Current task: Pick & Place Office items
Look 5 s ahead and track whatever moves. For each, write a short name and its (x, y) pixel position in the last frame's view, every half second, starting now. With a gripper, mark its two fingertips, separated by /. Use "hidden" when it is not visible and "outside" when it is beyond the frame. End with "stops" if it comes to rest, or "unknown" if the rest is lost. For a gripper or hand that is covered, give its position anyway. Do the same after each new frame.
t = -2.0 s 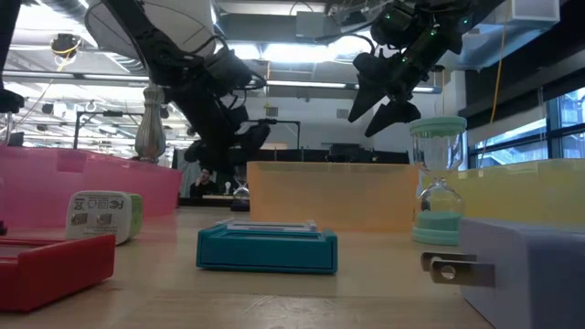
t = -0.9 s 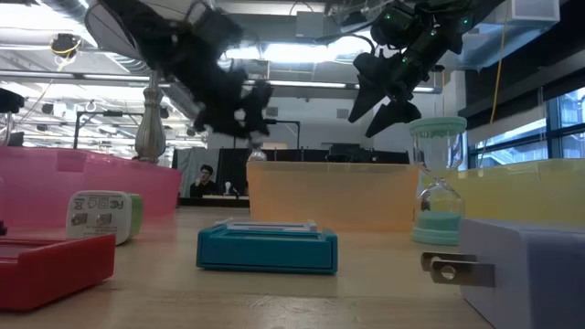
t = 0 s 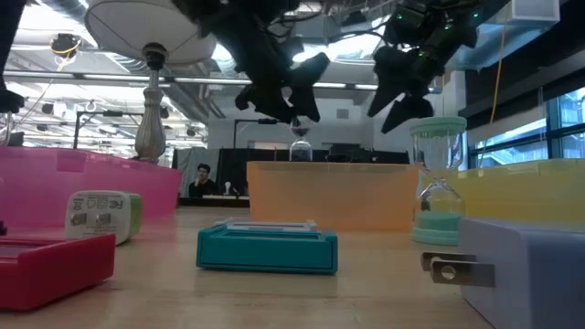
black hourglass: (301, 140) (308, 165) hidden hidden hidden hidden hidden hidden hidden hidden hidden
robot's left gripper: (300, 126)/(317, 122) (301, 154)/(322, 152) (301, 168)/(321, 167) (300, 165)/(325, 162) (283, 78)/(304, 65) (244, 16)/(260, 0) outside outside stops
robot's right gripper: (370, 117)/(384, 132) (382, 111)/(395, 125) (382, 111)/(395, 125) (382, 111)/(395, 125) (362, 143)/(383, 152) (343, 173)/(368, 182) (337, 174)/(359, 181) (331, 190)/(352, 196) (338, 196)/(358, 203) (343, 201)/(361, 202) (353, 205)/(364, 206)

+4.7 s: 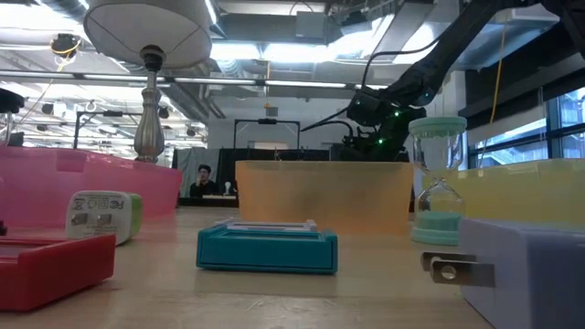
red rectangular stamp: hidden hidden hidden (453, 144) (495, 156) hidden hidden hidden hidden hidden hidden
robot's left gripper: outside outside outside outside outside outside (245, 15)/(262, 7) (256, 13)/outside outside outside (300, 16)/outside
robot's right gripper: (345, 201)/(363, 203) (351, 200)/(362, 203) (368, 149)/(380, 155) (488, 117)/(501, 124) (507, 176)/(522, 178) (496, 185)/(515, 185) (480, 140)/(498, 141) (449, 106)/(464, 109) (404, 99)/(409, 100) (377, 145)/(390, 151) (403, 137)/(413, 139)

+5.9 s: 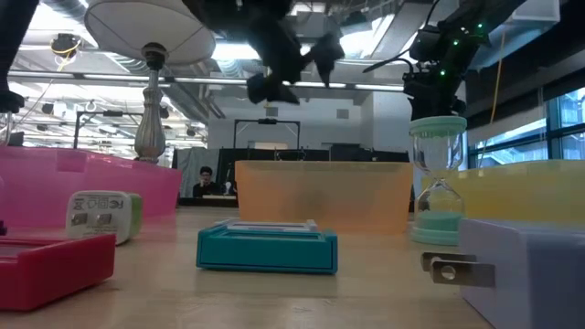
orange plastic bin: (324, 197) (324, 197) (324, 197) (324, 197) (324, 197) (322, 195) (316, 197) (313, 197) stops
robot's left gripper: (300, 103)/(328, 89) (302, 142)/(329, 132) (303, 159)/(329, 148) (298, 165)/(325, 155) (299, 182)/(326, 174) (303, 194)/(331, 187) (310, 192)/(337, 186) (311, 191)/(340, 185) (328, 186)/(357, 171) (326, 175)/(353, 161) (312, 182)/(338, 176)
robot's right gripper: (410, 134)/(423, 136) (408, 133)/(421, 135) (407, 133)/(421, 134) (388, 119)/(401, 127) stops

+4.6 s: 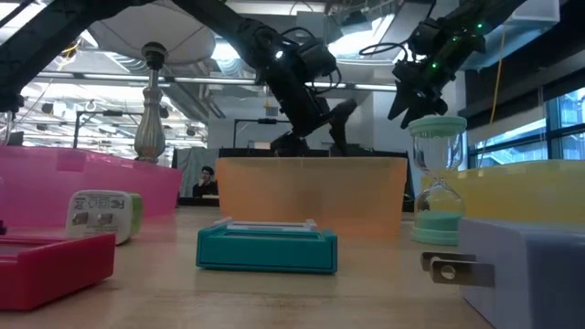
robot's left gripper: (320, 170)/(346, 159) (310, 187)/(335, 183) (305, 193)/(332, 189) (299, 201)/(326, 199) (299, 201)/(327, 199) (298, 202)/(323, 200) (298, 203)/(322, 200) (298, 204)/(316, 201) (299, 203)/(318, 200) (287, 208)/(306, 206) (252, 198)/(270, 201)

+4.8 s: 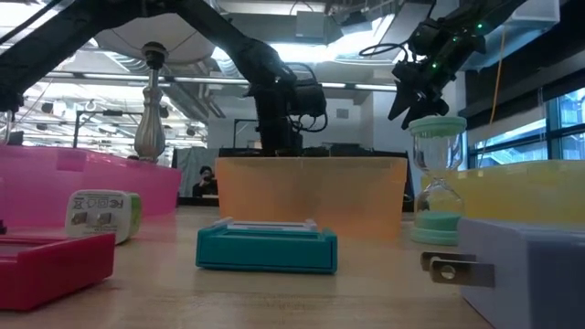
light grey charger block: hidden hidden hidden hidden hidden hidden (328, 113) (339, 104) (350, 95) (372, 90) (434, 101)
robot's left gripper: (271, 201)/(290, 201) (244, 197)/(262, 201) (241, 199)/(265, 204) (253, 205)/(278, 208) (255, 201)/(273, 203) (282, 137)/(299, 136) (320, 115)/(335, 114) (342, 98)/(354, 99) (350, 85)/(360, 90) (351, 83)/(361, 89) (340, 85)/(355, 91)
robot's right gripper: (388, 119)/(401, 128) (388, 119)/(401, 128) (388, 119)/(401, 128) (388, 119)/(401, 128) (388, 119)/(401, 128) (373, 96)/(385, 118) (351, 80)/(366, 107) (345, 79)/(362, 106) (347, 84)/(360, 104) (350, 88)/(356, 98) (384, 108)/(391, 116)

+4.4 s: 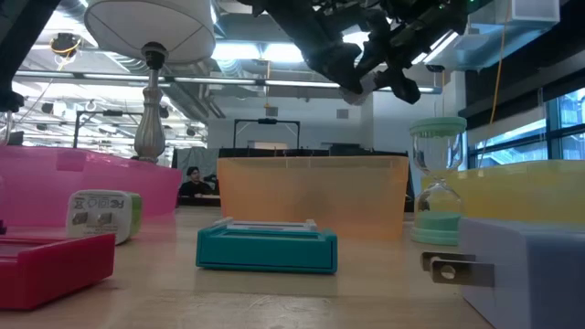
light grey charger block: (359, 88) (422, 99) (484, 110) (522, 116) hidden hidden hidden hidden hidden hidden hidden
robot's left gripper: (352, 83)/(362, 89) (345, 82)/(359, 87) (312, 109)/(326, 115) (285, 124)/(297, 132) (283, 125)/(294, 133) (284, 126)/(296, 133) (285, 126)/(296, 134) (282, 119)/(294, 124) (280, 89)/(295, 82) (290, 66)/(308, 49) (260, 52)/(286, 30)
robot's right gripper: (349, 88)/(356, 98) (368, 105)/(375, 113) (476, 111)/(485, 117) (522, 138)/(533, 143) (542, 190)/(556, 189) (526, 197)/(541, 195) (506, 199)/(523, 198) (492, 196)/(520, 193) (450, 133)/(470, 135) (443, 103)/(444, 110) (440, 26)/(413, 53)

